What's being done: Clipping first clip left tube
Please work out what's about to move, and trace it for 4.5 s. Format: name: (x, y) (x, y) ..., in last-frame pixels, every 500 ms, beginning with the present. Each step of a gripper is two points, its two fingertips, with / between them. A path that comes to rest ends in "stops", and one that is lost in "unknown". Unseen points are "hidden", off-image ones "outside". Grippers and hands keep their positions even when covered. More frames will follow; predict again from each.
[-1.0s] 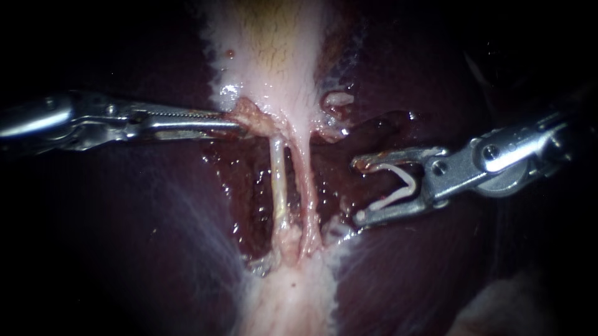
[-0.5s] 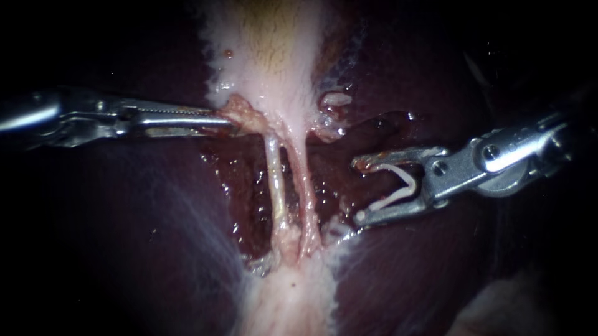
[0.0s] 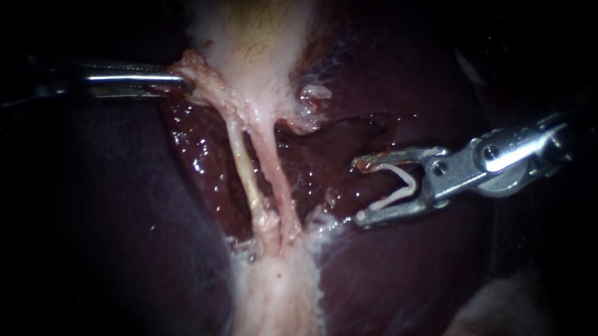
white surgical clip: (392, 189) (364, 196) (329, 207) (299, 214) (288, 214) (274, 227) (264, 259) (255, 275) (252, 268) (249, 261)
gallbladder neck tissue: (249, 60) (252, 64) (254, 67) (254, 68) (254, 69) (254, 70) (253, 73) stops
pale yellow tube: (248, 179) (253, 183) (256, 185) (256, 185) (256, 185) (255, 189) (250, 202) (245, 214) stops
left gripper: (194, 80)/(192, 91) (203, 92)/(201, 103) (208, 99)/(206, 110) (209, 102)/(207, 113) (210, 105)/(208, 116) stops
right gripper: (354, 163)/(357, 219) (327, 169)/(328, 227) (295, 179)/(293, 237) (270, 189)/(264, 244) (266, 189)/(257, 242) (251, 206)/(245, 257) (227, 239)/(235, 292) (213, 257)/(224, 307) (211, 257)/(218, 292) (209, 257)/(211, 277)

